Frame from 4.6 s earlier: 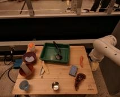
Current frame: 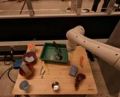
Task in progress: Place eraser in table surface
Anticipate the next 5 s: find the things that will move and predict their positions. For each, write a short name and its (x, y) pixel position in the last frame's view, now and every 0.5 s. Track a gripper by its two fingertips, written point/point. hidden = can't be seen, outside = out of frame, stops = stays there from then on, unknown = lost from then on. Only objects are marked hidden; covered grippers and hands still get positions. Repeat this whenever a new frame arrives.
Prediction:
robot's right gripper: (69, 61)/(66, 49) (66, 60)/(63, 49) (63, 59)/(59, 48) (61, 59)/(56, 48) (55, 60)/(46, 50) (50, 61)/(40, 53) (48, 63)/(36, 56) (46, 63)/(34, 58) (44, 63)/(30, 59) (43, 63)/(28, 62) (41, 64)/(26, 64)

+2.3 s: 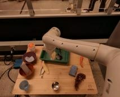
robot's right gripper: (52, 61)/(42, 51) (49, 62)/(37, 55) (47, 63)/(35, 57) (45, 63)/(32, 58) (43, 63)/(29, 60) (42, 63)/(27, 63) (37, 65)/(22, 65) (37, 67)/(25, 66) (37, 68)/(22, 68) (35, 67)/(21, 68) (30, 66)/(15, 70)

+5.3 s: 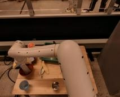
gray rectangular eraser: (26, 69) (26, 69) (26, 69) (25, 69) (25, 69) (25, 69) (26, 69) (28, 69) (31, 69) (33, 69) (35, 69)
robot's right gripper: (28, 66)/(13, 71) (28, 66)/(13, 72) (27, 67)/(15, 72) (27, 67)/(15, 72) (28, 68)/(16, 72) (27, 68)/(18, 71) (24, 67)/(21, 68) (25, 67)/(23, 67) (27, 65)/(25, 65) (31, 63)/(29, 64) (34, 65)/(32, 65)

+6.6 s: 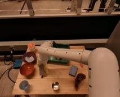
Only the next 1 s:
gray rectangular eraser: (42, 69) (47, 69) (51, 69)
robot's right gripper: (41, 68)/(39, 68) (46, 67)/(44, 67) (50, 68)/(48, 68)

